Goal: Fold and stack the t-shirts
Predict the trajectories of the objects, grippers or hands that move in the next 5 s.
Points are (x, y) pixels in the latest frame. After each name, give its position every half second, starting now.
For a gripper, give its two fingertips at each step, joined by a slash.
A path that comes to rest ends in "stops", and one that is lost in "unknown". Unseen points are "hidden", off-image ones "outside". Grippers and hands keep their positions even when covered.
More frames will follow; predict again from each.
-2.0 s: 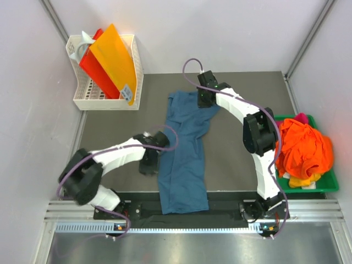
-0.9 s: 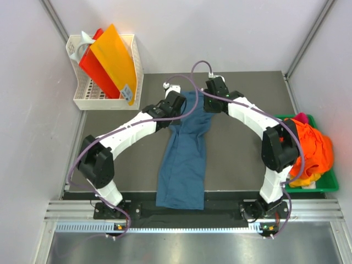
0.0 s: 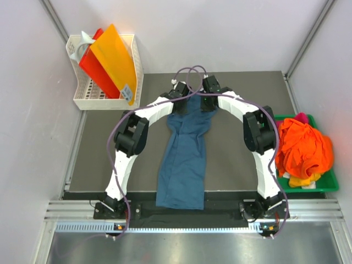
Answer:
blue t-shirt: (185, 150) (185, 149) (187, 144) stops
robot's left gripper: (182, 114)/(182, 114) (183, 105)/(183, 105) (179, 99)/(179, 99) (173, 95)/(173, 95) (179, 117)/(179, 117) (166, 150)/(166, 150) (160, 170)/(163, 171) (153, 179)/(155, 179) (151, 177)/(153, 177) (151, 178)/(153, 178) (154, 179)/(156, 179)
robot's right gripper: (202, 111)/(204, 111) (201, 106)/(203, 107) (200, 98)/(203, 100) (202, 90)/(208, 93) (194, 107)/(201, 108) (197, 147)/(203, 146) (193, 171)/(209, 167) (195, 199)/(208, 196) (189, 195)/(202, 195) (197, 194)/(213, 195) (198, 195)/(211, 197)

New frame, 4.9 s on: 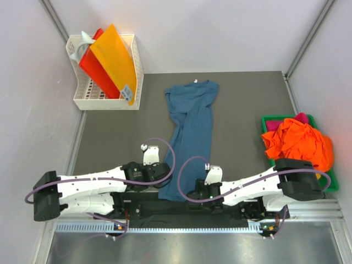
blue t-shirt: (189, 142) (189, 142) (189, 142) (189, 142) (189, 142) (189, 142) (189, 141) (190, 139) (190, 134) (191, 128) (191, 122)
robot's left gripper: (154, 179)/(156, 179) (153, 182)/(155, 182) (152, 193)/(159, 193) (160, 195)/(167, 196) (157, 197)/(163, 197) (159, 197)/(165, 198) (164, 198)/(164, 198) (169, 186)/(169, 186) (161, 178)/(161, 178) (161, 168)/(161, 168) (164, 141)/(164, 141)
robot's right gripper: (198, 195)/(212, 197) (202, 196)/(202, 196) (203, 196)/(203, 196) (203, 196)/(204, 197) (204, 197)/(204, 197) (204, 197)/(204, 197) (204, 197)/(204, 197) (198, 191)/(199, 191) (207, 186)/(208, 186) (213, 173)/(213, 173) (218, 141)/(218, 141)

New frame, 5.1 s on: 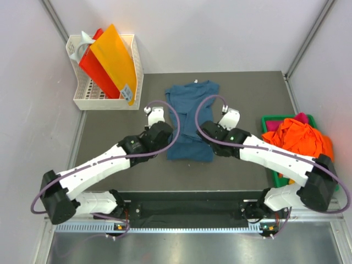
blue t-shirt: (191, 122) (192, 118) (192, 116) (192, 116) (192, 116) (192, 116) (192, 118) (190, 130) (189, 141) (189, 144) (189, 144)
robot's left gripper: (164, 138)/(164, 138) (170, 119)/(170, 119) (172, 114)/(172, 114) (166, 113)/(181, 112) (160, 139)/(175, 138) (159, 141)/(175, 139) (170, 146)/(172, 145) (170, 155)/(170, 155) (170, 174)/(170, 174) (164, 160)/(175, 160) (163, 143)/(166, 142)
robot's right gripper: (217, 138)/(218, 138) (215, 119)/(215, 119) (212, 114)/(212, 114) (203, 113)/(219, 114) (201, 138)/(216, 139) (203, 145)/(218, 146) (207, 148)/(211, 149) (208, 156)/(208, 156) (206, 177)/(206, 177) (190, 164)/(207, 163) (194, 155)/(194, 155)

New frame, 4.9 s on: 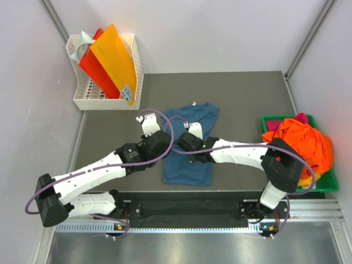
blue t-shirt: (189, 144) (189, 144) (189, 144) (189, 144) (189, 144) (189, 144) (189, 144) (189, 145) (188, 143) (190, 136) (192, 127)
robot's left gripper: (163, 142)/(166, 142) (161, 146)/(163, 145) (160, 149)/(166, 148) (155, 169)/(162, 168) (157, 170)/(164, 170) (160, 174)/(167, 174) (163, 180)/(165, 180) (166, 183)/(166, 183) (165, 176)/(165, 176) (166, 157)/(166, 157) (169, 120)/(169, 120)
robot's right gripper: (194, 155)/(194, 155) (190, 139)/(190, 139) (192, 127)/(201, 127) (200, 165)/(215, 165) (196, 179)/(210, 179) (200, 179)/(213, 180) (202, 179)/(213, 181) (207, 182)/(207, 182) (208, 179)/(208, 179) (213, 154)/(213, 154) (214, 117)/(214, 117)

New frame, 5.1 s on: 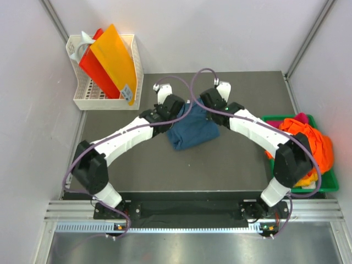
blue t-shirt: (192, 126) (190, 122) (188, 120) (186, 121) (186, 120) (186, 120) (187, 123) (185, 134) (185, 137) stops
robot's left gripper: (169, 116)/(169, 116) (167, 100)/(167, 100) (165, 105)/(165, 105) (153, 109)/(160, 107) (163, 108)/(173, 105) (176, 123)/(185, 121) (173, 129)/(181, 127) (166, 137)/(173, 136) (164, 124)/(173, 122) (172, 144)/(179, 142) (174, 147)/(181, 146)
robot's right gripper: (214, 114)/(214, 114) (209, 98)/(209, 98) (203, 99)/(203, 99) (192, 99)/(205, 101) (198, 97)/(214, 99) (201, 117)/(214, 120) (203, 126)/(206, 127) (197, 145)/(198, 145) (186, 119)/(198, 119) (187, 131)/(187, 131) (196, 115)/(196, 115)

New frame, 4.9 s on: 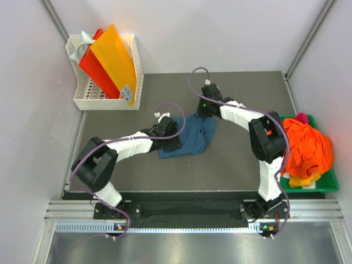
robot's left gripper: (174, 147)/(181, 146) (171, 151)/(178, 149) (173, 131)/(181, 130) (170, 130)/(178, 128) (172, 130)/(180, 129) (172, 128)/(180, 126) (171, 122)/(178, 120) (169, 133)/(176, 130) (167, 127)/(175, 124) (175, 146)/(182, 144) (174, 151)/(180, 149)
robot's right gripper: (196, 115)/(196, 115) (197, 118)/(197, 118) (199, 98)/(200, 98) (187, 132)/(193, 132) (202, 157)/(206, 158) (200, 149)/(206, 150) (187, 133)/(191, 133) (193, 149)/(196, 150) (185, 129)/(191, 129) (191, 124)/(195, 125) (194, 123)/(197, 125)

